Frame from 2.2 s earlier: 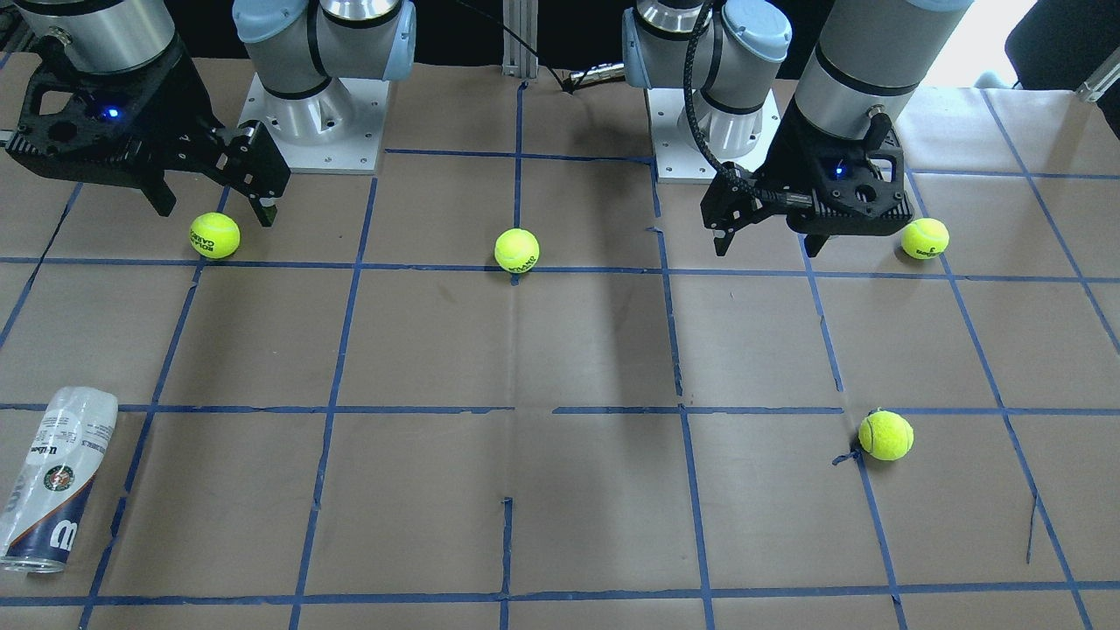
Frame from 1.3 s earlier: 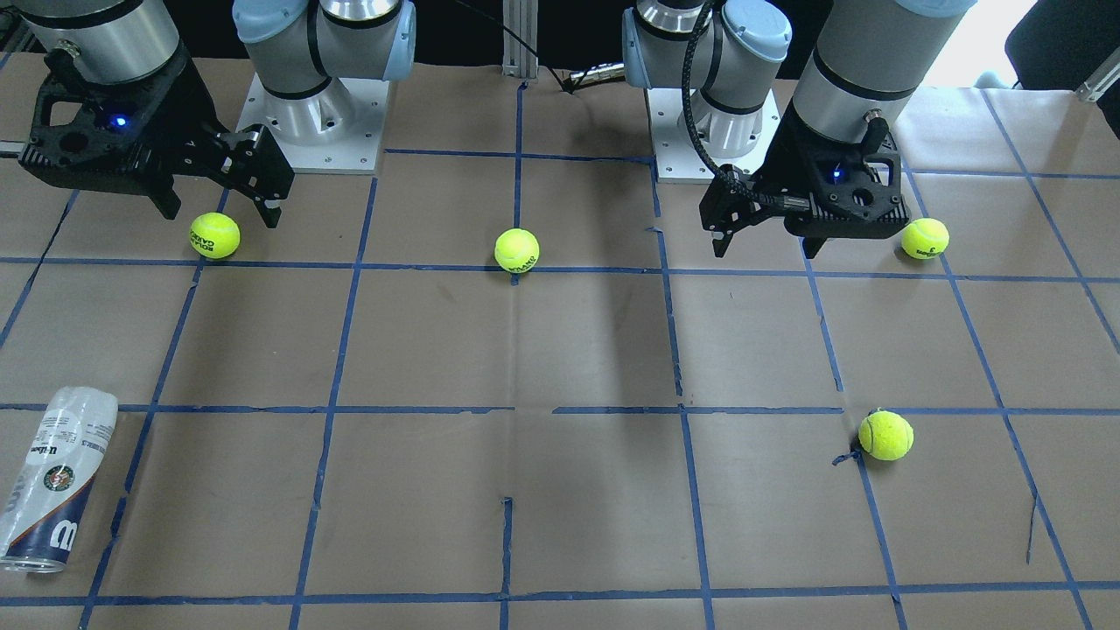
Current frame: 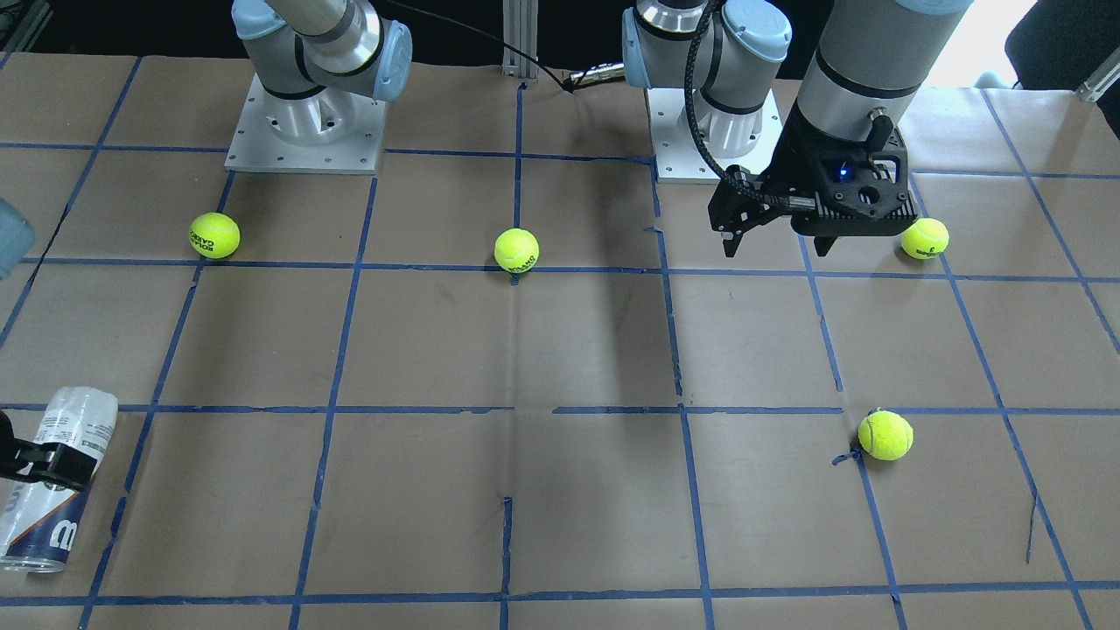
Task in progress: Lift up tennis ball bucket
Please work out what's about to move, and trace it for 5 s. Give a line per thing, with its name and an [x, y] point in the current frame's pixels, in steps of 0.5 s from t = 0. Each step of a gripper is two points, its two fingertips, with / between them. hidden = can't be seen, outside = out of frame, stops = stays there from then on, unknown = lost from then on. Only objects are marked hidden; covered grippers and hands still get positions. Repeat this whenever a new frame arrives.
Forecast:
clear tennis ball can: [58, 478] [58, 478] [58, 478] [54, 479] [113, 476] [259, 465] [405, 454] [488, 434] [553, 411] [554, 420] [555, 424]
robot's right gripper: [80, 480]/outside [65, 513]/outside [84, 512]/[6, 513] [80, 515]/[15, 516] [38, 520]/[3, 523] [158, 514]/[123, 530] [426, 465]/[402, 493] [586, 405]/[579, 433] [591, 393]/[592, 417] [584, 385]/[586, 425] [580, 386]/[579, 444]

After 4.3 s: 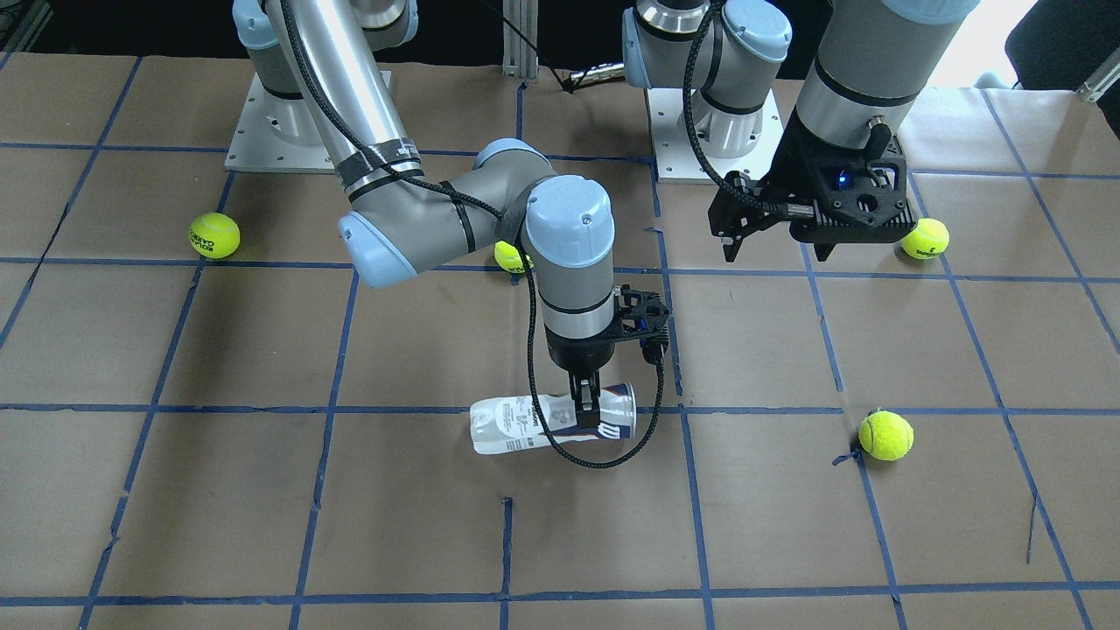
robot's left gripper: [814, 255]/[730, 256] [814, 255]/[731, 256] [813, 255]/[730, 256] [814, 255]/[731, 256] [806, 258]/[724, 258] [758, 283]/[685, 274] [704, 357]/[647, 343] [664, 423]/[621, 415] [625, 418]/[591, 413] [615, 411]/[584, 407] [599, 410]/[584, 407]
robot's right gripper: [586, 391]/[589, 419] [582, 379]/[585, 433] [550, 412]/[533, 473] [362, 416]/[278, 477] [234, 317]/[127, 338] [287, 222]/[192, 220] [294, 221]/[204, 217] [291, 231]/[203, 227] stops

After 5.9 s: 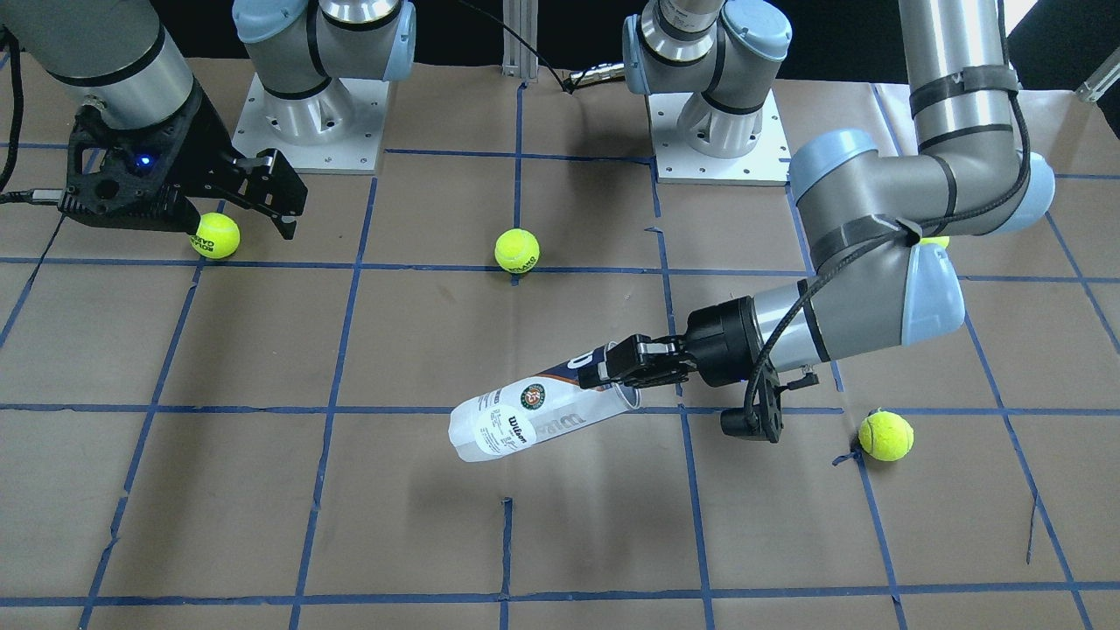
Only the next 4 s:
clear tennis ball can: [544, 408] [609, 425] [636, 442] [627, 456] [618, 471] stops
robot's left gripper: [581, 381]/[579, 380] [614, 374]/[610, 373] [621, 411]/[616, 410] [602, 423]/[598, 421] [591, 436]/[587, 434] [600, 445]/[575, 429] [626, 403]/[565, 369] [748, 298]/[675, 282] [808, 261]/[734, 259]

